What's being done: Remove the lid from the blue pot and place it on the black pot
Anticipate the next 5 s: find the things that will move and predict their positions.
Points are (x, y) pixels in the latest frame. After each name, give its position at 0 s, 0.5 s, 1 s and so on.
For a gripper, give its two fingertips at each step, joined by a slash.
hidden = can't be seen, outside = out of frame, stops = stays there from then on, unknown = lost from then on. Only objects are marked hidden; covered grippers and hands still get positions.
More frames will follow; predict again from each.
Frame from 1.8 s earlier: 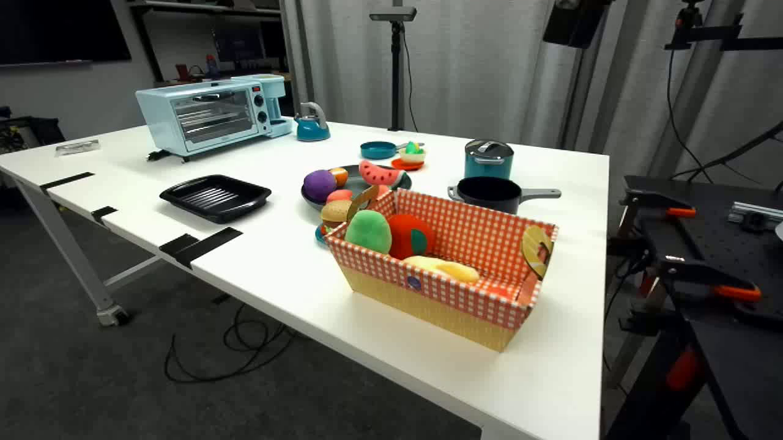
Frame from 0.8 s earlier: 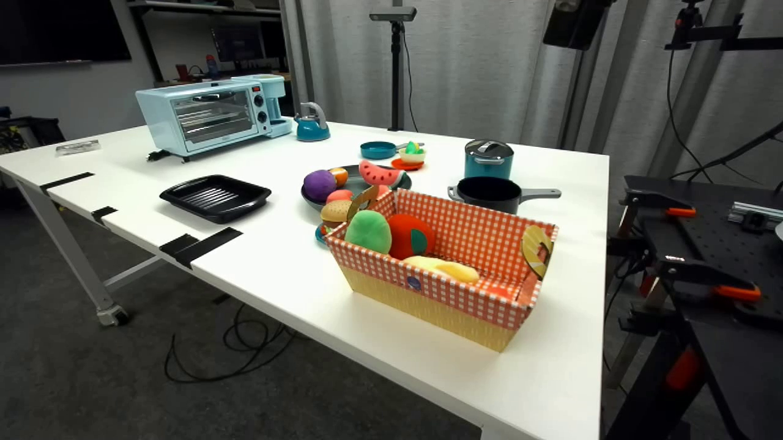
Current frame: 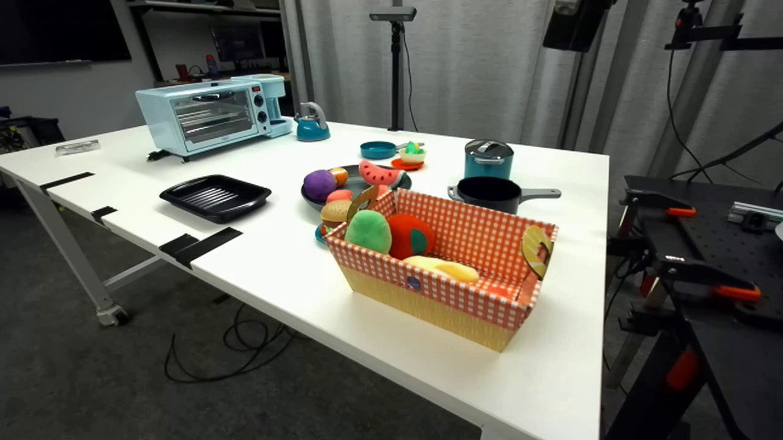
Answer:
gripper: (576, 49)/(557, 47) (572, 59)/(551, 61) (558, 63)/(533, 68) (533, 67)/(503, 74) (514, 70)/(481, 78) (506, 79)/(473, 89) (497, 95)/(465, 106) (474, 113)/(444, 124) (475, 117)/(446, 127) (486, 107)/(457, 116) (496, 109)/(469, 120)

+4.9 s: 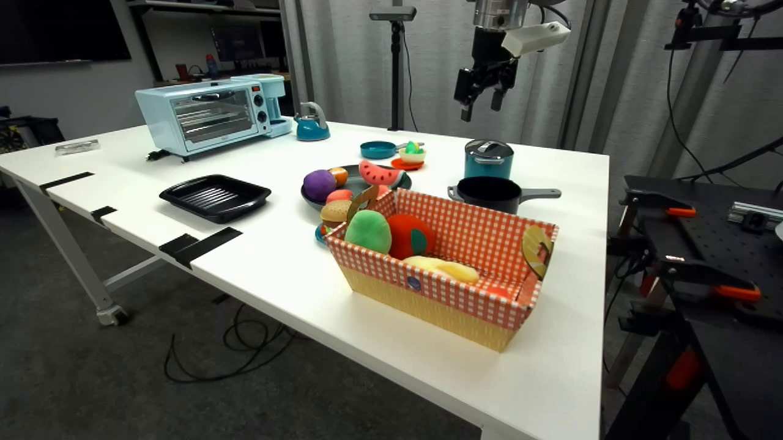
gripper: (494, 110)/(467, 120) (501, 110)/(479, 122) (506, 118)/(493, 130) (495, 115)/(489, 128) (479, 116)/(481, 128) (476, 114)/(482, 124) (475, 118)/(486, 128) (474, 122)/(489, 132) (476, 125)/(493, 134) (477, 131)/(499, 139) (478, 134)/(502, 142)

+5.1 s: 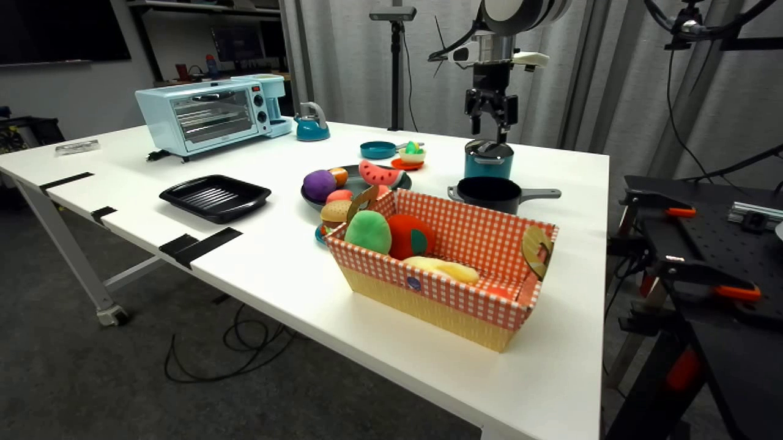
round glass pot lid: (489, 148) (489, 148) (489, 148) (487, 147) (486, 145) (488, 144) (490, 143) (505, 160) (510, 168) (501, 173) (489, 175)
gripper: (477, 134)/(501, 143) (475, 138)/(500, 148) (480, 144)/(492, 149) (486, 147)/(491, 148) (480, 134)/(484, 135) (473, 111)/(477, 113) (487, 131)/(492, 132) (503, 155)/(508, 156) (509, 164)/(514, 166) (500, 167)/(506, 169) (487, 168)/(492, 170)

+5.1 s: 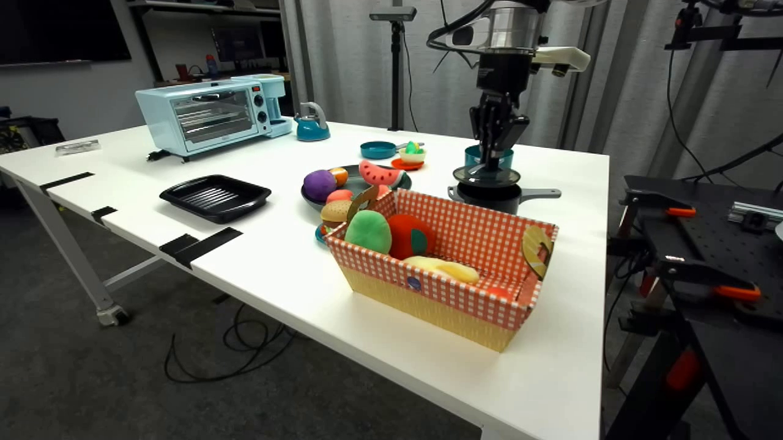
gripper: (486, 168)/(491, 170) (484, 170)/(488, 172) (490, 175)/(494, 178) (498, 180)/(505, 184) (492, 174)/(515, 186) (490, 170)/(518, 184) (482, 150)/(504, 161) (476, 120)/(486, 128) (483, 99)/(480, 104) (484, 73)/(472, 74) (490, 69)/(476, 69)

